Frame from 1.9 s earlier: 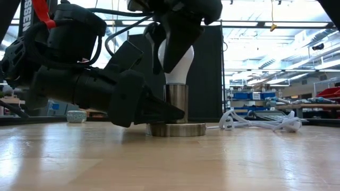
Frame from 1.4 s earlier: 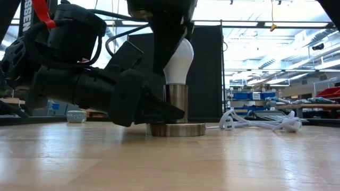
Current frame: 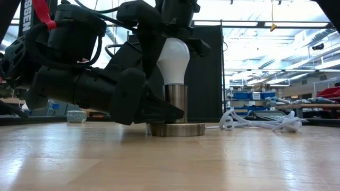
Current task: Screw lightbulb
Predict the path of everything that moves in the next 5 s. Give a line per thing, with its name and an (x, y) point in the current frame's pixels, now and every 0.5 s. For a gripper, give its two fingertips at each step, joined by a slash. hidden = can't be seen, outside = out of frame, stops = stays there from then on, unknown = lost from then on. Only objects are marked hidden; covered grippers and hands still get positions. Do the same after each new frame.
robot's right gripper: (145, 79)/(168, 85) (142, 69)/(168, 79) (133, 47)/(159, 62) (144, 45)/(165, 58) (159, 39)/(158, 52) (181, 41)/(147, 41) (183, 67)/(145, 61) (177, 73)/(147, 68) (184, 73)/(157, 74) (188, 73)/(162, 75) (182, 72)/(158, 74)

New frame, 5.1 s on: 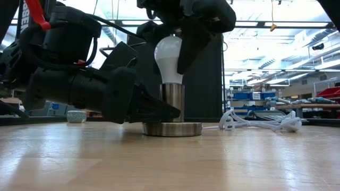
white lightbulb: (172, 59) (181, 58) (193, 54) (208, 51) (217, 56) (216, 57) (215, 58) (214, 58) (214, 59) (220, 59) (228, 59)
metal lamp base with socket: (172, 114) (182, 114) (193, 112) (206, 110) (215, 114) (215, 114) (216, 114) (216, 114) (216, 114) (222, 114) (230, 114)
bundled white power cord: (260, 121) (262, 121) (267, 122) (279, 122) (291, 122) (292, 122) (293, 122) (293, 122) (293, 122) (297, 122) (303, 122)
robot's left gripper: (175, 118)/(181, 119) (184, 119)/(190, 120) (194, 115)/(201, 116) (206, 113)/(214, 114) (214, 116)/(222, 117) (216, 116)/(224, 117) (215, 117)/(223, 119) (215, 119)/(223, 121) (215, 119)/(223, 121) (225, 118)/(234, 120) (232, 121)/(242, 123)
robot's right gripper: (180, 72)/(156, 73) (196, 72)/(173, 76) (208, 67)/(184, 73) (222, 61)/(196, 70) (222, 62)/(199, 70) (214, 38)/(195, 50) (217, 17)/(199, 34) (245, 6)/(225, 20) (240, 12)/(227, 23) (257, 39)/(244, 52) (272, 51)/(251, 61)

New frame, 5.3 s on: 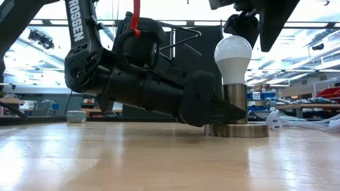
robot's right gripper: (267, 51)/(245, 62) (255, 59)/(235, 69) (242, 73)/(224, 78) (238, 80)/(222, 86) (232, 70)/(219, 79) (237, 77)/(222, 84) (237, 80)/(220, 85) (238, 81)/(228, 85) (230, 82)/(230, 85) (217, 83)/(231, 86) (214, 84)/(239, 86)

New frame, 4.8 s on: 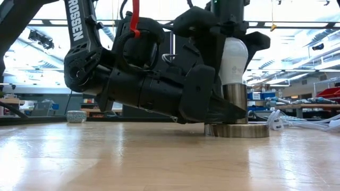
robot's left gripper: (232, 125)/(243, 125) (232, 125)/(243, 125) (234, 126)/(244, 126) (234, 126)/(244, 127) (234, 126)/(244, 127) (234, 127)/(244, 128) (234, 123)/(244, 124) (233, 120)/(243, 121) stops
robot's right gripper: (213, 83)/(234, 86) (215, 83)/(243, 85) (216, 81)/(246, 84) (214, 74)/(250, 80) (216, 48)/(248, 62) (223, 32)/(240, 53) (259, 32)/(240, 53) (271, 45)/(232, 47) (259, 60)/(221, 61) (252, 70)/(210, 68) (253, 66)/(207, 65)

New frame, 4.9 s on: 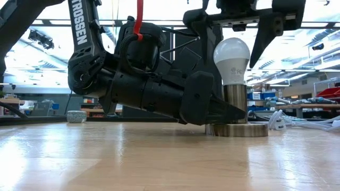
white lightbulb: (232, 61) (232, 61) (232, 61) (232, 61) (232, 61) (232, 61) (231, 61) (231, 60) (230, 62) (229, 65) (226, 66)
metal lamp base with socket: (235, 114) (235, 114) (235, 114) (235, 114) (235, 114) (235, 114) (235, 114) (234, 114) (232, 114) (229, 114) (228, 114)
robot's left gripper: (233, 118)/(243, 119) (233, 118)/(243, 119) (233, 118)/(243, 118) (233, 118)/(243, 118) (233, 118)/(243, 118) (233, 118)/(243, 118) (234, 117)/(243, 117) (233, 117)/(243, 117) (227, 117)/(238, 117) (225, 117)/(236, 116) (223, 117)/(235, 116)
robot's right gripper: (252, 66)/(207, 65) (252, 78)/(207, 74) (247, 76)/(203, 74) (252, 76)/(206, 76) (251, 76)/(207, 78) (259, 83)/(214, 86) (249, 82)/(212, 83) (242, 81)/(216, 84) (234, 81)/(217, 85) (224, 82)/(218, 86) (213, 82)/(222, 87)

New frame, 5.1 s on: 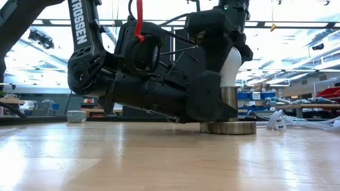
white lightbulb: (226, 66) (225, 67) (228, 65) (232, 63) (235, 61) (236, 59) (234, 62) (234, 61) (232, 62) (230, 64) (229, 65)
metal lamp base with socket: (227, 114) (227, 114) (230, 114) (234, 114) (237, 114) (238, 115) (236, 114) (237, 114) (235, 115) stops
robot's left gripper: (223, 117)/(235, 116) (223, 119)/(234, 118) (223, 119)/(234, 118) (235, 121)/(244, 121) (235, 121)/(244, 121) (235, 121)/(244, 122) (233, 121)/(243, 121) (233, 122)/(243, 123) stops
robot's right gripper: (212, 82)/(222, 88) (208, 78)/(221, 84) (207, 33)/(218, 47) (259, 47)/(256, 61) (250, 77)/(241, 83) (263, 72)/(246, 82) (260, 84)/(251, 90) (254, 67)/(241, 80) (262, 84)/(252, 92) (251, 67)/(240, 80) (259, 83)/(250, 91)

